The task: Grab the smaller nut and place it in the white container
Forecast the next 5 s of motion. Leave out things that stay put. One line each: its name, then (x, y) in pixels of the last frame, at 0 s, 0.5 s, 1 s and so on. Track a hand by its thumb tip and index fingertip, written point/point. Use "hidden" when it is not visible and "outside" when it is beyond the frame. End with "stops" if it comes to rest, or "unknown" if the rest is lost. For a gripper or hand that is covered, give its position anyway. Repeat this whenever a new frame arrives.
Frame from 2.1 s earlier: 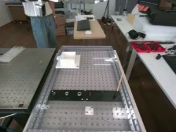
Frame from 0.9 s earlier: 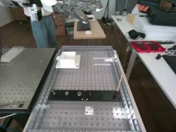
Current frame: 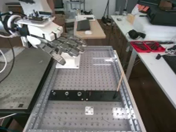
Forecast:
five-fingered robot hand: (72, 38)/(86, 43) (60, 59)/(71, 69) (54, 79)/(58, 90) (53, 86)/(58, 98) (55, 86)/(61, 98) (56, 89)/(61, 100) (57, 91)/(59, 101) (57, 92)/(58, 103) (56, 92)/(58, 103) (57, 93)/(58, 104) (57, 94)/(59, 105)

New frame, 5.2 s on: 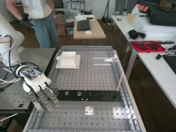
five-fingered robot hand: (57, 95)/(59, 106) (57, 95)/(59, 105) (55, 95)/(57, 104) (55, 93)/(57, 101) (66, 73)/(72, 76) (76, 54)/(83, 53) (77, 48)/(84, 46) (76, 48)/(84, 47) (76, 43)/(86, 45) (76, 39)/(88, 43) (85, 27)/(96, 28)

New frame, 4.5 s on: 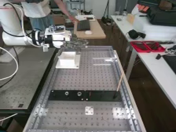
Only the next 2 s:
five-fingered robot hand: (76, 39)/(88, 43) (85, 27)/(96, 28) (87, 25)/(99, 25) stops

